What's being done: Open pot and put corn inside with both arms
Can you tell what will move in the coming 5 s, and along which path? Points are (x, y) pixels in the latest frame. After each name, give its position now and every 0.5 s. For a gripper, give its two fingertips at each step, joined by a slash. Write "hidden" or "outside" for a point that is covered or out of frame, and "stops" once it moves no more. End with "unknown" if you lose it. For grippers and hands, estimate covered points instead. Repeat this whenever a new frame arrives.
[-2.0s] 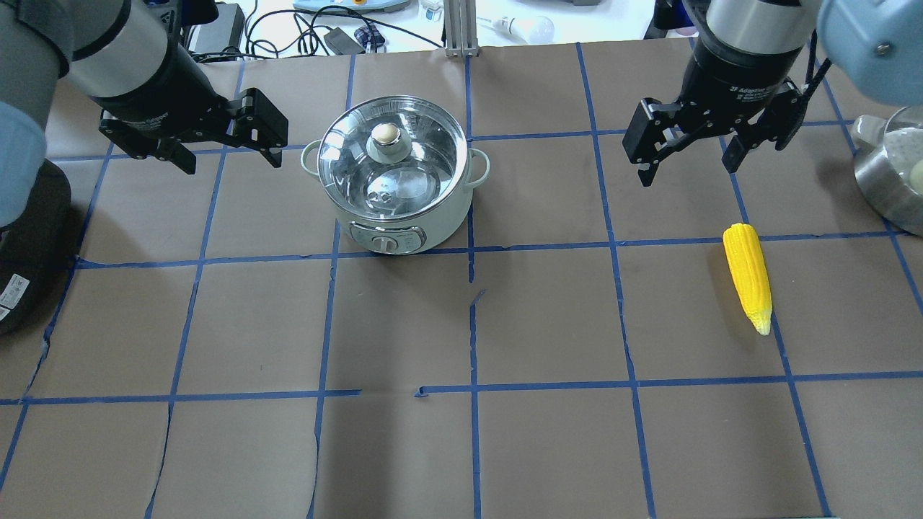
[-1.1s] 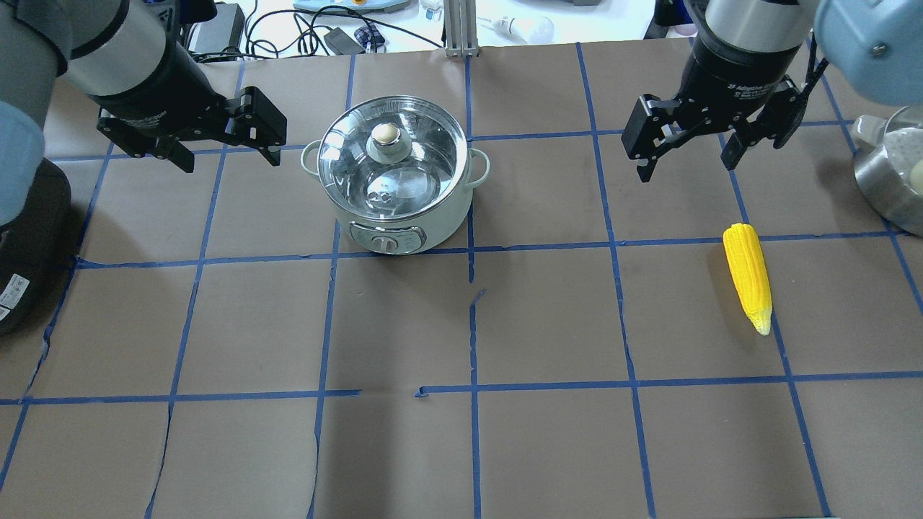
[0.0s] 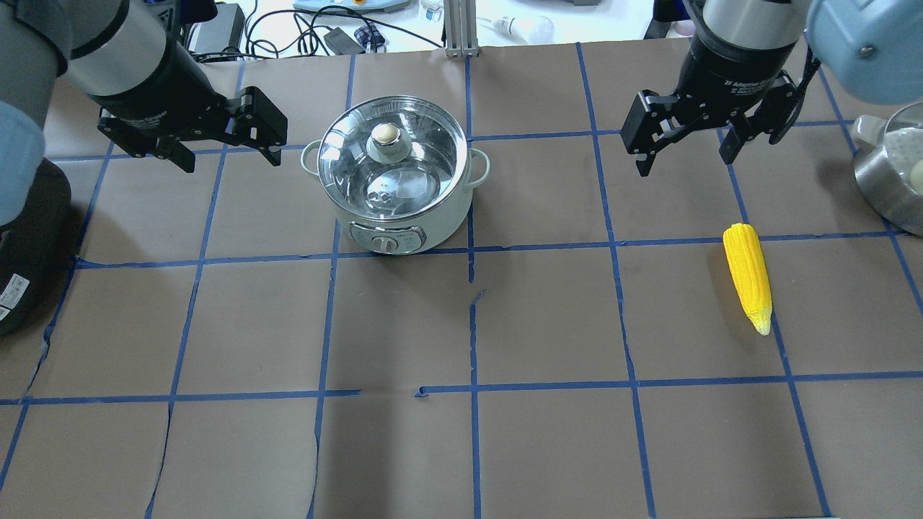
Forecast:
yellow corn cob: (748, 277) (748, 277) (748, 277) (748, 277) (748, 277) (748, 277) (748, 277) (749, 277) (749, 276) (750, 276) (741, 249)
robot's left gripper: (198, 166)/(276, 159) (198, 166)/(276, 159) (197, 166)/(276, 159) (197, 166)/(276, 159) (197, 166)/(276, 159) (197, 166)/(276, 159) (197, 166)/(276, 159) (199, 162)/(277, 156) (239, 137)/(308, 129) (298, 116)/(357, 106) (342, 120)/(398, 113)
robot's right gripper: (644, 171)/(721, 160) (646, 169)/(724, 158) (658, 168)/(737, 156) (737, 161)/(821, 147) (764, 191)/(835, 192) (750, 251)/(812, 252) (733, 265)/(789, 266) (724, 270)/(778, 271) (720, 273)/(773, 275) (725, 273)/(762, 275) (739, 249)/(765, 249)

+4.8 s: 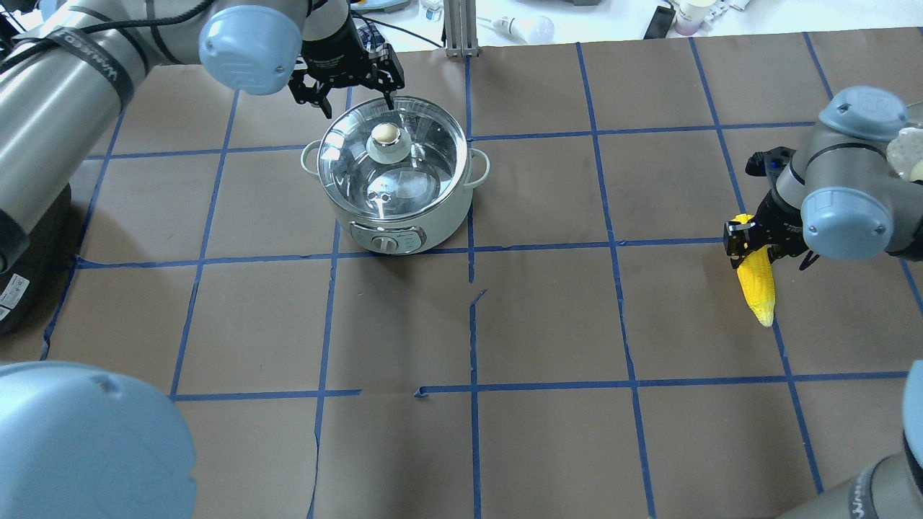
glass pot lid: (392, 156) (392, 156) (392, 155) (385, 143) (317, 124) (211, 142) (175, 206) (181, 242) (190, 248) (194, 251) (196, 253)
yellow corn cob: (754, 268) (719, 219) (685, 170) (661, 167) (623, 160) (545, 147) (466, 135) (419, 138) (406, 157) (403, 169) (401, 170)
robot's left gripper: (331, 115)/(388, 106) (352, 126)/(407, 122) (363, 135)/(409, 131) (370, 130)/(399, 126) (301, 91)/(332, 87) (176, 111)/(207, 108) (145, 197)/(172, 195) (158, 227)/(185, 225) (170, 233)/(196, 231) (173, 235)/(199, 233) (167, 231)/(203, 228)
robot's right gripper: (735, 265)/(760, 266) (733, 210)/(762, 211) (669, 162)/(693, 162) (636, 159)/(660, 158) (620, 151)/(645, 151) (531, 137)/(555, 137) (450, 118)/(472, 116) (402, 125)/(423, 122) (387, 132)/(418, 126) (378, 123)/(433, 108) (443, 122)/(504, 106)

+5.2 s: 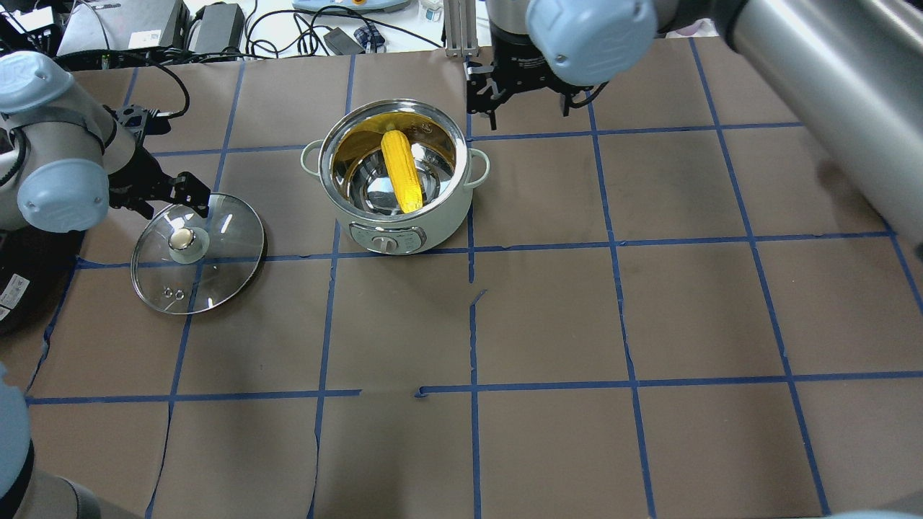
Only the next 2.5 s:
robot's left gripper: (157, 216)/(205, 214) (154, 164)/(215, 163) (201, 147)/(274, 149) (209, 155)/(286, 157) (205, 160)/(283, 163) (203, 161)/(281, 163)
robot's right gripper: (495, 124)/(560, 112) (586, 129)/(660, 121) (625, 184)/(701, 177) (637, 194)/(716, 187) (648, 182)/(733, 175) (651, 175)/(737, 169)

